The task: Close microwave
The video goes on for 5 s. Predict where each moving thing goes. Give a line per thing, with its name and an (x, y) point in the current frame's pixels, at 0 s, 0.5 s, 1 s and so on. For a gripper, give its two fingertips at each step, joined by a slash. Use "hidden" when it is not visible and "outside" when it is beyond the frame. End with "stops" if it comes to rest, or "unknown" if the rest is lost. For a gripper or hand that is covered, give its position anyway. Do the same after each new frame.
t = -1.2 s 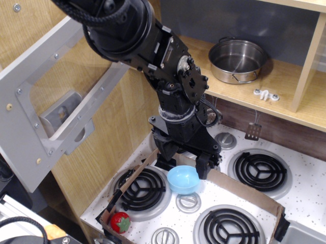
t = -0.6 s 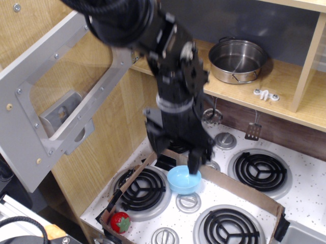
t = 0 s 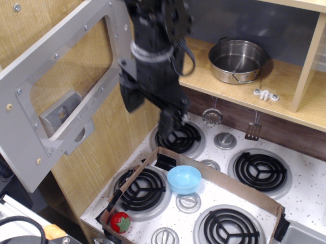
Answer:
grey microwave door: (70, 85) (70, 85) (70, 85) (70, 85) (70, 85) (79, 88) (97, 93) (120, 94) (132, 95) (131, 95) (139, 93)
black robot gripper: (130, 111)/(164, 138) (93, 55)/(123, 83) (51, 58)/(81, 87) (8, 61)/(40, 91) (0, 74)/(29, 101) (21, 80)/(57, 105) (62, 74)/(104, 93) outside outside (53, 64)/(99, 87) (75, 84)/(112, 102)

